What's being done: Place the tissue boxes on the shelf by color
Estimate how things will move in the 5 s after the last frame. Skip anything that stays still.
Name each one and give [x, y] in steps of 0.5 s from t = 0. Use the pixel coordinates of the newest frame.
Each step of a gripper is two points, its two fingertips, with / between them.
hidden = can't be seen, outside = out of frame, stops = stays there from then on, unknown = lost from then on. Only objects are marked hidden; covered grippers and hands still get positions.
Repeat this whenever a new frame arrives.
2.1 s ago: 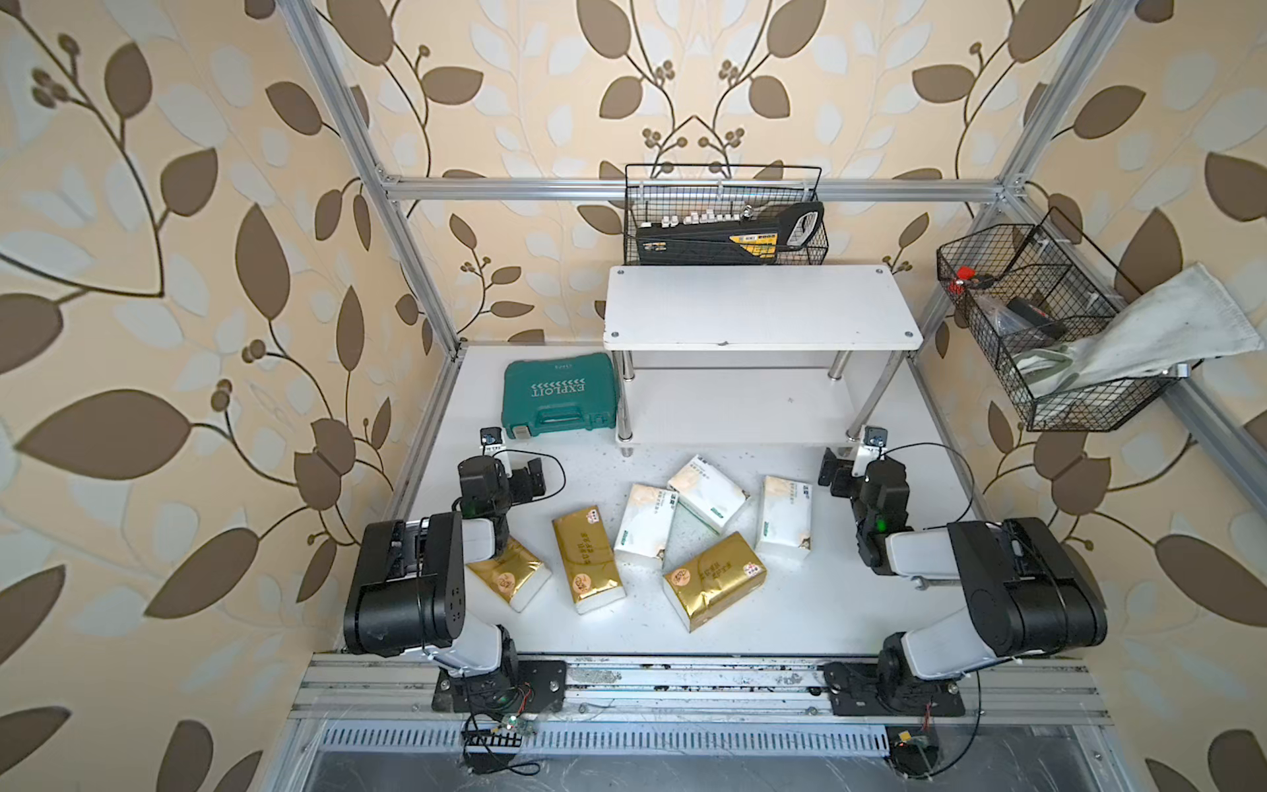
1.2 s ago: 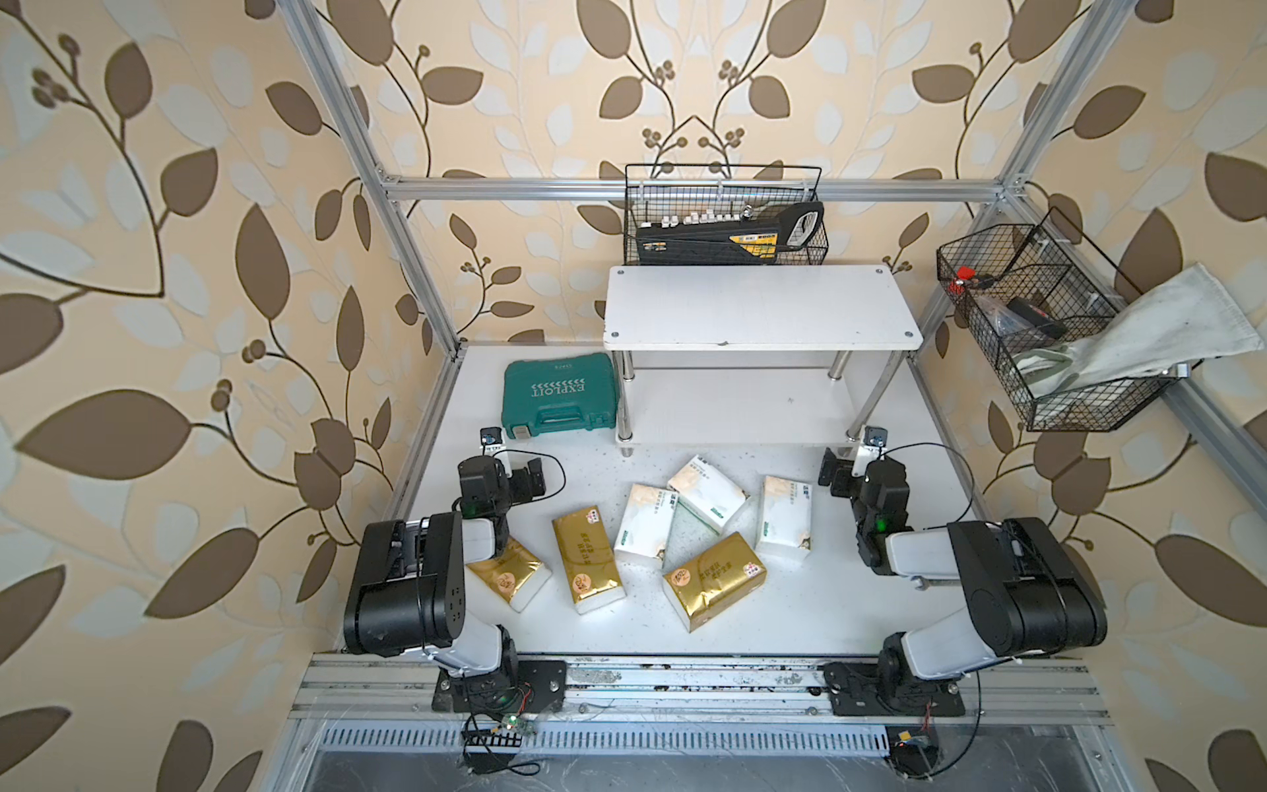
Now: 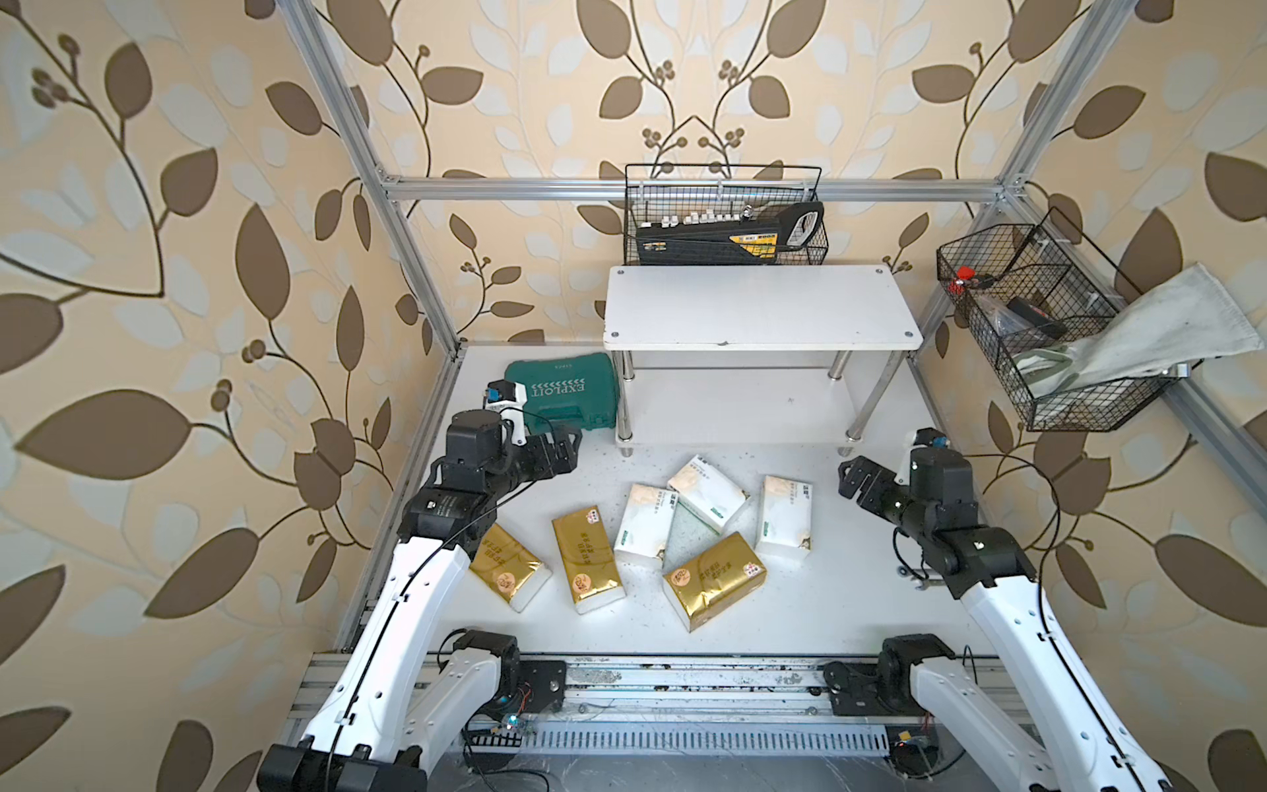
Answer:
gold tissue pack: [715, 580] [715, 580] [715, 580] [715, 580] [715, 580] [716, 579] [717, 574] [713, 564] [685, 478] [658, 424] [667, 402]
robot's left gripper: [532, 441]/[580, 433] [616, 497]/[665, 516] [666, 558]/[709, 600] [670, 570]/[711, 614] [662, 570]/[703, 610] [667, 569]/[709, 608] [675, 571]/[714, 607] [675, 572]/[704, 595] [650, 499]/[686, 509] [646, 452]/[677, 451] [647, 431]/[676, 427]
robot's right gripper: [841, 467]/[888, 492] [791, 516]/[837, 530] [793, 531]/[842, 544] [797, 543]/[848, 557] [800, 546]/[850, 560] [803, 548]/[854, 561] [807, 548]/[860, 561] [808, 547]/[861, 560] [798, 540]/[848, 553] [784, 528]/[831, 543] [779, 532]/[825, 545]

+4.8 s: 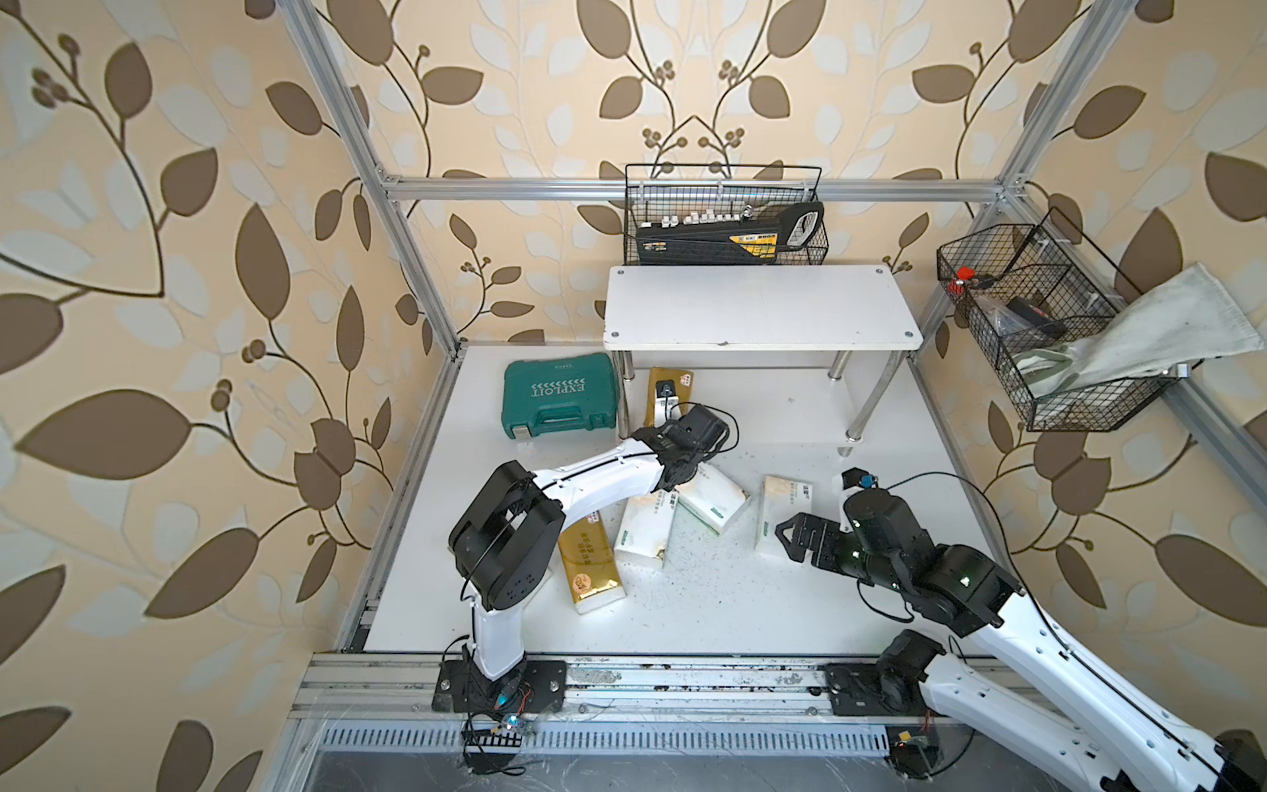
robot's left gripper: [650, 436]/[680, 432] [652, 419]/[681, 414] [650, 416]/[689, 408] [648, 417]/[693, 408] [647, 424]/[692, 419] [657, 427]/[705, 424] [639, 472]/[692, 467] [563, 518]/[617, 499] [562, 552]/[618, 535] stops
robot's right gripper: [778, 531]/[824, 544] [783, 536]/[831, 550] [785, 538]/[834, 552] [786, 539]/[834, 552] [786, 540]/[834, 553] [785, 542]/[833, 555] [783, 544]/[831, 557] [738, 506]/[780, 523] [720, 430]/[755, 456] [699, 405]/[731, 433] [689, 403]/[719, 431]

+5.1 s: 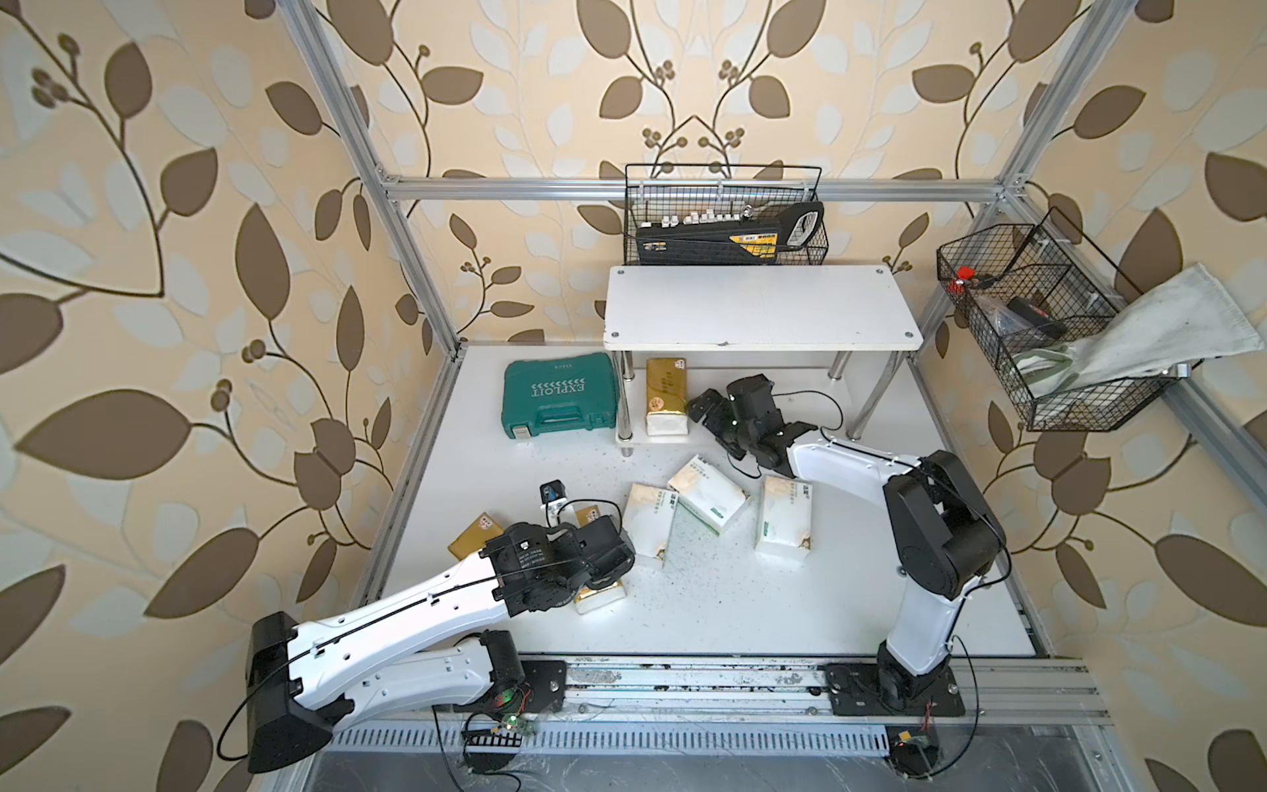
gold tissue pack: [588, 558] [589, 558] [592, 558] [590, 562] [590, 563] [590, 564] [590, 564] [576, 553] [573, 545] [562, 538] [562, 531]
white tissue pack: [645, 525] [645, 525] [645, 525] [645, 525] [645, 525] [645, 525] [645, 525] [648, 519] [649, 506] [648, 499] [649, 492]
robot's left gripper: [556, 561]/[612, 542] [559, 580]/[615, 560] [569, 602]/[624, 585] [579, 596]/[632, 579] [576, 594]/[630, 577] [496, 539]/[551, 508] [483, 518]/[545, 492] [493, 490]/[551, 465] [502, 482]/[560, 459] stops
robot's right gripper: [691, 404]/[721, 433] [707, 433]/[741, 458] [717, 481]/[759, 493] [719, 500]/[763, 509] [711, 528]/[757, 524] [645, 637]/[682, 592] [592, 633]/[629, 587] [587, 609]/[625, 569] [591, 574]/[628, 540] [580, 585]/[611, 546] [580, 559]/[611, 522]

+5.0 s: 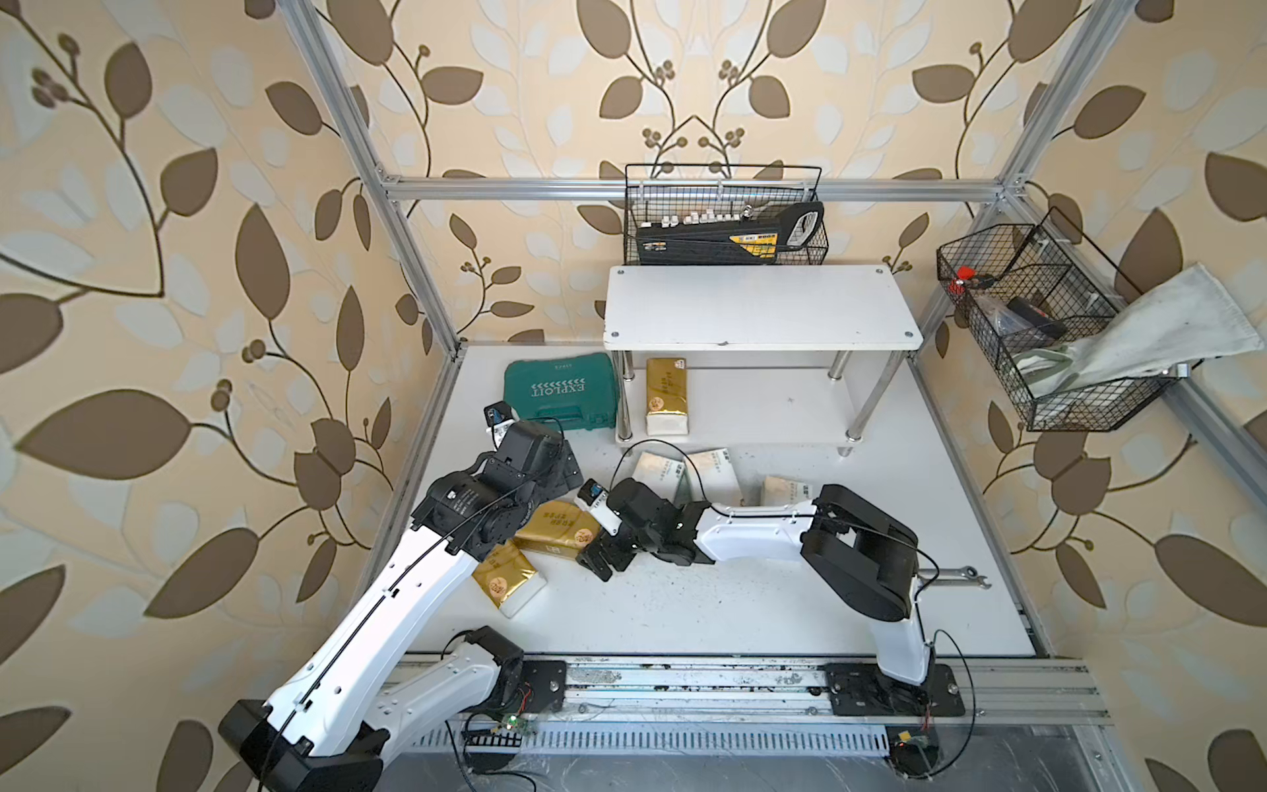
gold tissue pack: [562, 531] [557, 527] [554, 525] [544, 523] [536, 527] [531, 527] [524, 530] [523, 537] [536, 541] [564, 541] [639, 492]
robot's right gripper: [579, 559]/[609, 522] [575, 565]/[601, 524] [576, 544]/[600, 501] [564, 553]/[585, 510] [570, 547]/[598, 505] [538, 544]/[575, 505] [533, 550]/[570, 513] [537, 575]/[572, 534] [541, 578]/[575, 537] [570, 576]/[592, 550] [619, 534]/[646, 514]

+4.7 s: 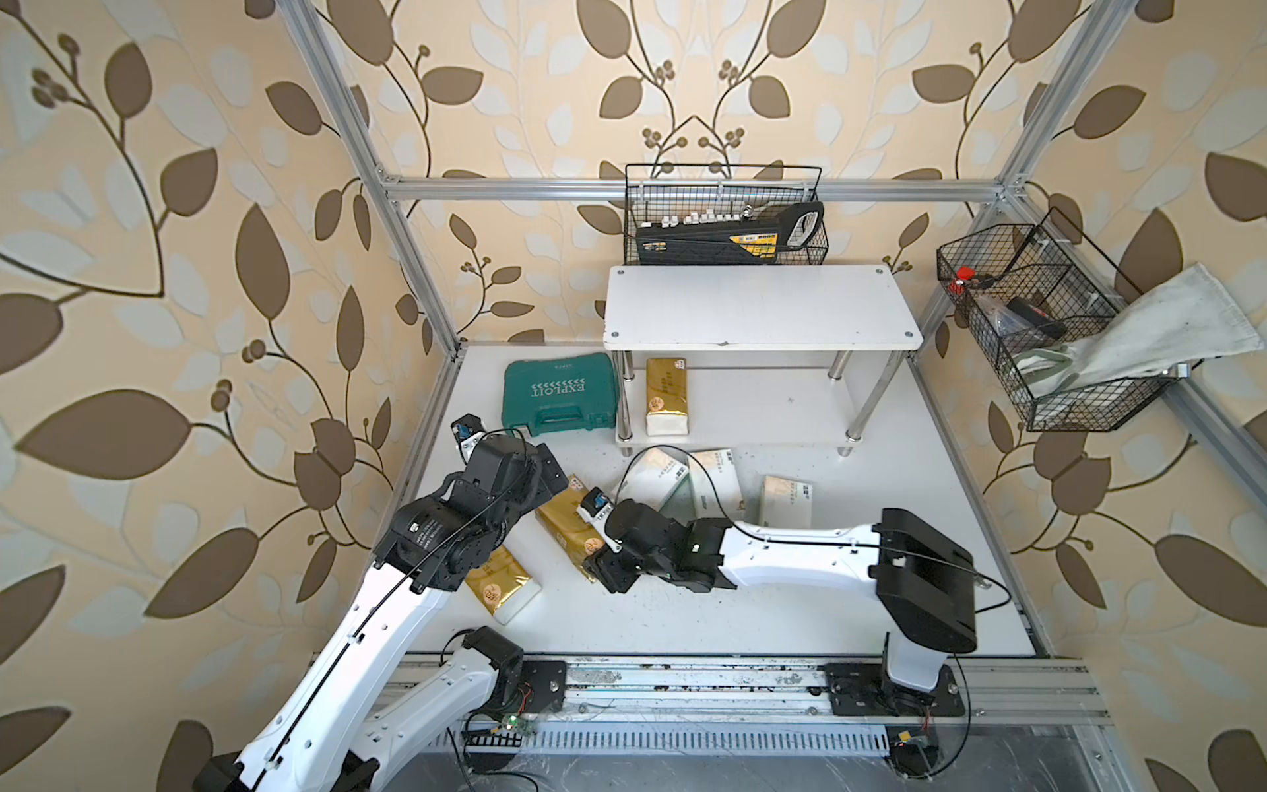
gold tissue pack: [582, 527] [689, 461] [740, 429] [736, 412] [732, 398] stops
robot's left gripper: [500, 490]/[553, 460] [541, 487]/[592, 464] [590, 486]/[640, 472] [592, 485]/[642, 471] [592, 486]/[642, 472] [592, 487]/[642, 472] [592, 487]/[642, 472] [578, 488]/[629, 472] [475, 590]/[521, 544] [478, 593]/[508, 539] [501, 595]/[531, 544]
robot's right gripper: [586, 565]/[610, 540] [677, 495]/[707, 484] [730, 457]/[760, 458] [722, 439]/[751, 438] [715, 421]/[744, 420] [710, 416]/[752, 415] [714, 427]/[759, 425] [707, 448]/[754, 444] [662, 523]/[711, 502] [649, 536]/[698, 511] [654, 536]/[703, 510]

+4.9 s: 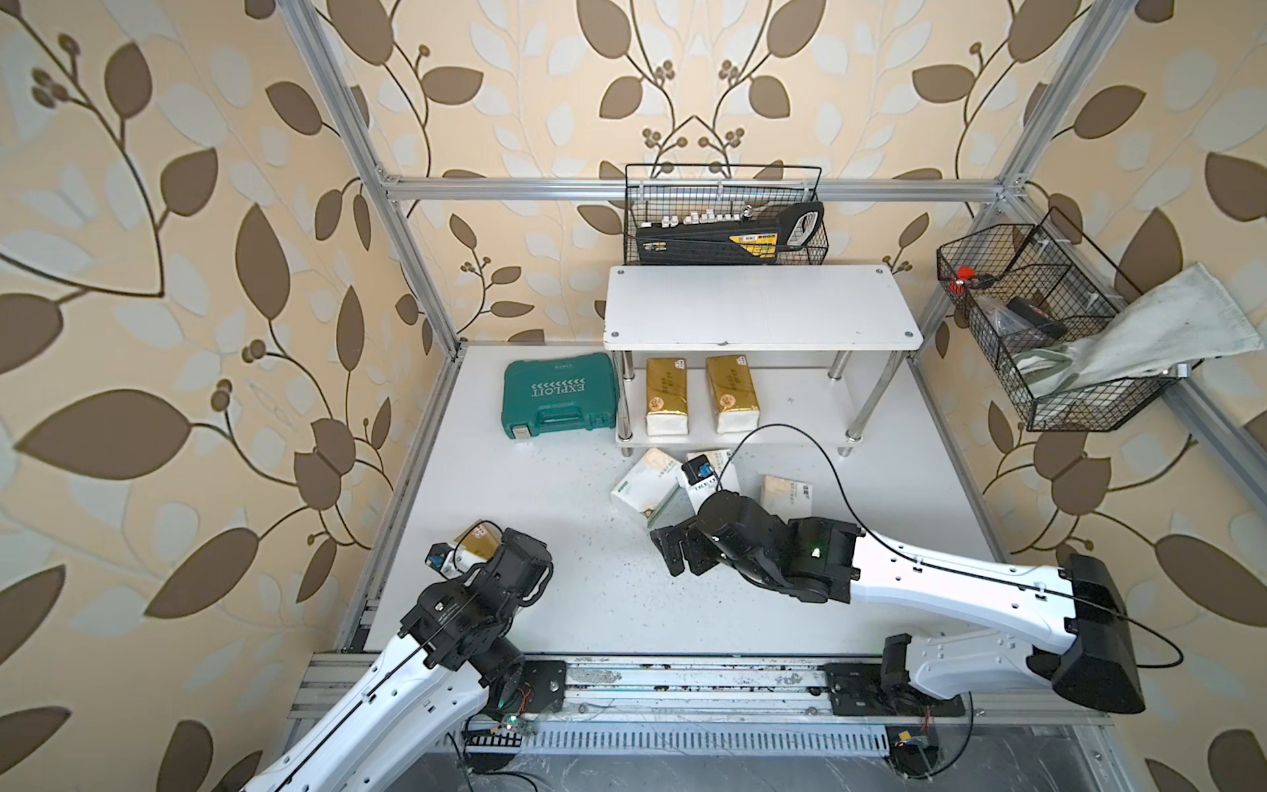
gold tissue pack: [497, 568] [504, 547] [509, 535] [509, 535] [508, 535] [502, 538] [496, 542] [495, 543] [478, 539] stops
robot's left gripper: [500, 593]/[526, 541] [510, 565]/[547, 521] [545, 482]/[587, 448] [495, 470]/[540, 432] [476, 478]/[514, 434] stops
robot's right gripper: [653, 536]/[701, 510] [659, 536]/[708, 511] [639, 551]/[683, 517] [574, 577]/[598, 529] [546, 573]/[563, 530] [531, 539]/[550, 502] [534, 577]/[551, 538] [531, 584]/[557, 542] [514, 583]/[544, 538] [498, 564]/[520, 534] [536, 557]/[540, 552]

